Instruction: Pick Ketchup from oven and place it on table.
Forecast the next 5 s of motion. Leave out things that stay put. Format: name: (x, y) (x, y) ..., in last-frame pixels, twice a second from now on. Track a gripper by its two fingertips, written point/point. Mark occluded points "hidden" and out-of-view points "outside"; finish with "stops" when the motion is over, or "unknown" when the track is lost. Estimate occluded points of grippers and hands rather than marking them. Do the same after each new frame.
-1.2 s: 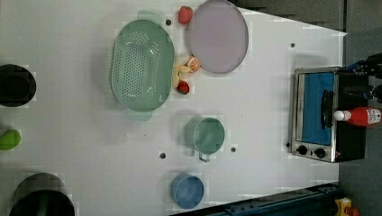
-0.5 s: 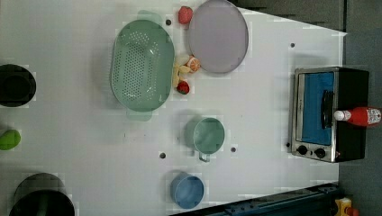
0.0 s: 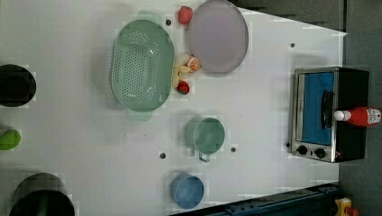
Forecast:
red ketchup bottle: (360, 116) (360, 116) (360, 116) (360, 116) (358, 114) (368, 111) (376, 103) (379, 89) (362, 85) (305, 102) (252, 117)
black robot gripper: outside outside outside (363, 105)/(361, 129) (360, 107)/(358, 125) (370, 104)/(369, 122) (378, 101)/(377, 119) outside outside outside (246, 108)/(256, 123)

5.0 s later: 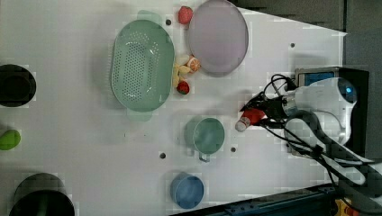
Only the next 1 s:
black robot gripper: (244, 109)/(254, 124) (272, 95)/(281, 115) (300, 80)/(309, 106)

